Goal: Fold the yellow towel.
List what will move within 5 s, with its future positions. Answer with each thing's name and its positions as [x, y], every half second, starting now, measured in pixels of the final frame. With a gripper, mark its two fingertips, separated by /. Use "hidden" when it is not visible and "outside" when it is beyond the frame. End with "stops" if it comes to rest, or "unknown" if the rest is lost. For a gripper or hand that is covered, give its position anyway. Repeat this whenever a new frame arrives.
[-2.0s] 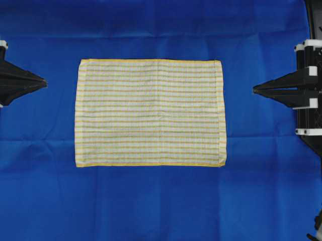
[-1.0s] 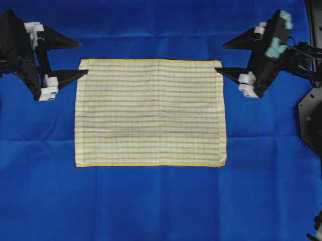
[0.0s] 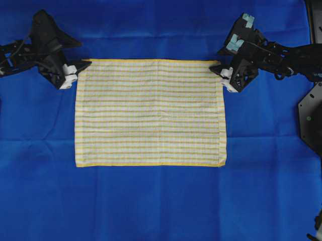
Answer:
yellow checked towel: [150, 113] [150, 112] [150, 110] [150, 109] [149, 116] [149, 127] [148, 132] stops
robot's left gripper: [80, 44]/[91, 64] [88, 59]/[89, 61] [86, 55]/[87, 57] [84, 51]/[85, 53] [83, 78]/[84, 81] [81, 122]/[81, 125] [79, 139]/[79, 142] [80, 141]/[80, 144] [80, 130]/[79, 154] [86, 90]/[91, 112] [84, 94]/[89, 113]
robot's right gripper: [210, 68]/[222, 51] [215, 61]/[218, 58] [215, 57]/[218, 54] [217, 56]/[219, 53] [218, 77]/[220, 73] [219, 122]/[220, 118] [219, 137]/[220, 133] [217, 142]/[218, 137] [213, 157]/[216, 131] [212, 117]/[221, 95] [214, 121]/[223, 100]

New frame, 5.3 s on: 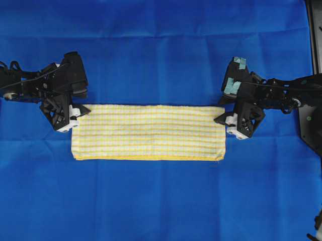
yellow checked towel: [148, 133] [148, 132] [148, 123] [150, 104] [157, 92] [168, 81] [185, 85] [199, 86] [197, 91] [183, 100] [175, 105]
robot's left gripper: [83, 97]/[88, 113] [87, 106]/[87, 108] [87, 99]/[87, 102] [80, 94]/[80, 96] [97, 113]/[97, 116] [141, 137]/[141, 140] [185, 148]/[185, 151] [213, 153]/[213, 156] [216, 154]/[216, 157] [185, 161]/[184, 164] [167, 163]/[167, 166]
robot's right gripper: [214, 121]/[223, 101] [217, 112]/[218, 109] [218, 109]/[219, 105] [222, 100]/[223, 96] [209, 59]/[211, 55] [202, 20]/[205, 17] [197, 6]/[200, 3] [197, 6]/[200, 3] [194, 13]/[197, 10] [169, 22]/[172, 19] [155, 33]/[157, 30]

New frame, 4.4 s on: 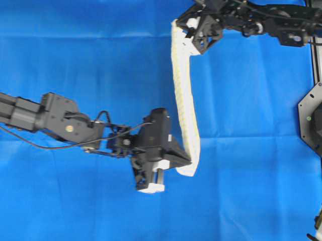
yellow checked towel: [185, 99] [176, 104] [169, 108] [162, 110] [162, 110] [162, 110] [162, 110] [162, 109] [163, 107] [162, 104] [160, 98]
robot's left gripper: [192, 160]/[192, 163] [167, 163]/[167, 166] [164, 158]/[164, 167] [139, 135]/[138, 166] [119, 107]/[120, 137] [119, 81]/[124, 109] [123, 36]/[135, 60] [132, 31]/[145, 50] [140, 39]/[141, 41] [138, 32]/[140, 35] [139, 22]/[140, 24]
robot's right gripper: [175, 21]/[178, 18] [156, 30]/[158, 27] [154, 33]/[157, 30] [148, 37]/[162, 17] [179, 49]/[192, 27] [195, 60]/[207, 36] [183, 37]/[198, 19] [173, 43]/[189, 27] [178, 39]/[181, 36] [176, 35]/[180, 32] [180, 30]/[184, 27]

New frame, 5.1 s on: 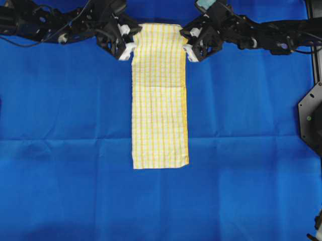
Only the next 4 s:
yellow checked towel: [159, 97] [159, 111] [159, 125] [160, 131] [160, 132] stops
robot's left gripper: [139, 25]/[141, 28] [136, 59]/[137, 62] [135, 117]/[135, 120] [137, 147]/[137, 151] [135, 153]/[135, 156] [134, 150]/[134, 161] [123, 135]/[122, 154] [88, 115]/[84, 137] [42, 100]/[37, 122]
robot's right gripper: [182, 31]/[185, 28] [185, 61]/[188, 58] [183, 104]/[185, 99] [185, 132]/[186, 127] [183, 143]/[185, 138] [183, 145]/[185, 138] [183, 156]/[186, 126] [219, 134]/[217, 100] [254, 119]/[251, 86]

